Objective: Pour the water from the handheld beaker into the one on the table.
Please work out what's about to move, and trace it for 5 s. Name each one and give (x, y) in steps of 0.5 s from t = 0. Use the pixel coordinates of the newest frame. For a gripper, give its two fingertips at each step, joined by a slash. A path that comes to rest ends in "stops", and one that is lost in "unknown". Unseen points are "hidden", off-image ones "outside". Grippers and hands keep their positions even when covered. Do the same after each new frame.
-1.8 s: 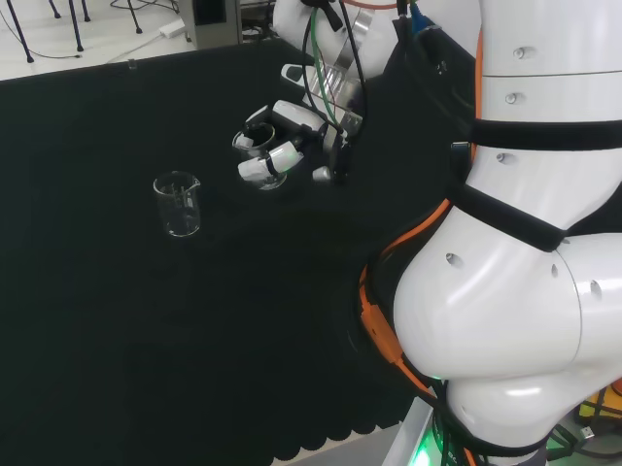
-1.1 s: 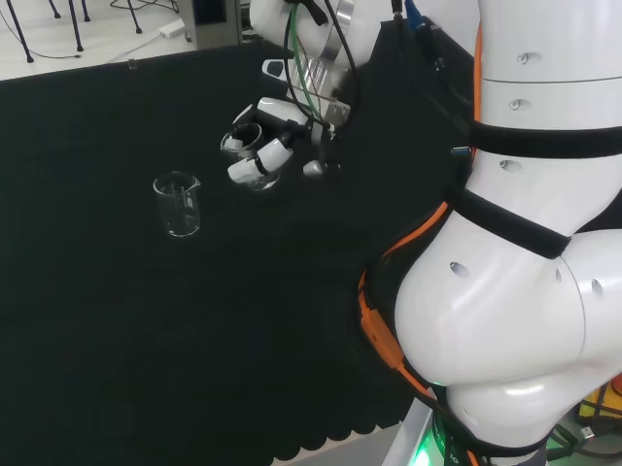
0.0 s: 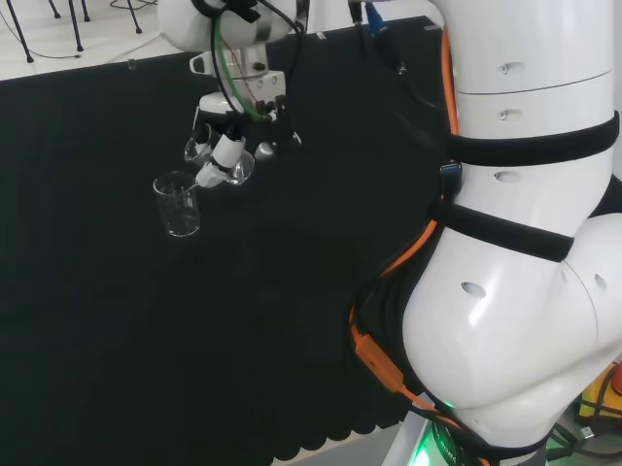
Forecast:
clear glass beaker: (220, 159) (213, 159) (207, 159) (202, 158) (206, 158) stops
robot gripper: (202, 182)/(200, 149) (198, 184)/(196, 153) (195, 187)/(191, 156) (191, 188)/(187, 157) (197, 189)/(192, 157) (200, 192)/(193, 160) (199, 192)/(192, 160) (200, 193)/(193, 160) (204, 192)/(196, 159) stops

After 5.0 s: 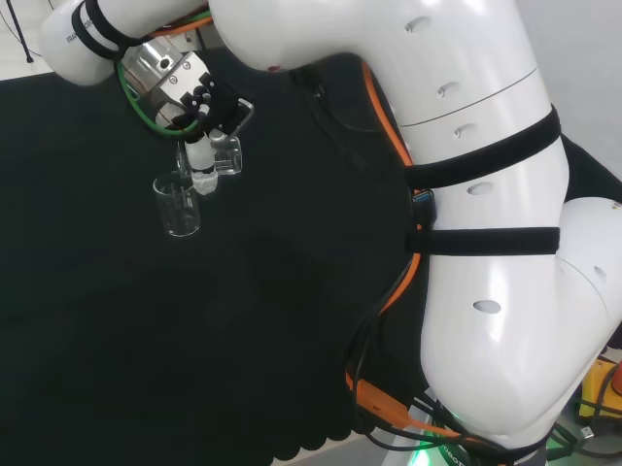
clear glass beaker: (209, 156) (206, 157) (202, 158) (199, 158) (196, 158) (194, 160) (190, 158) (191, 158) (194, 157) (202, 152) (213, 146)
robot gripper: (205, 189)/(197, 157) (203, 191)/(195, 159) (201, 192)/(193, 160) (198, 191)/(190, 160) (195, 191)/(187, 160) (193, 194)/(185, 162) (190, 192)/(182, 160) (190, 192)/(182, 160) (194, 191)/(185, 159) (201, 185)/(192, 153) (210, 179)/(202, 147)

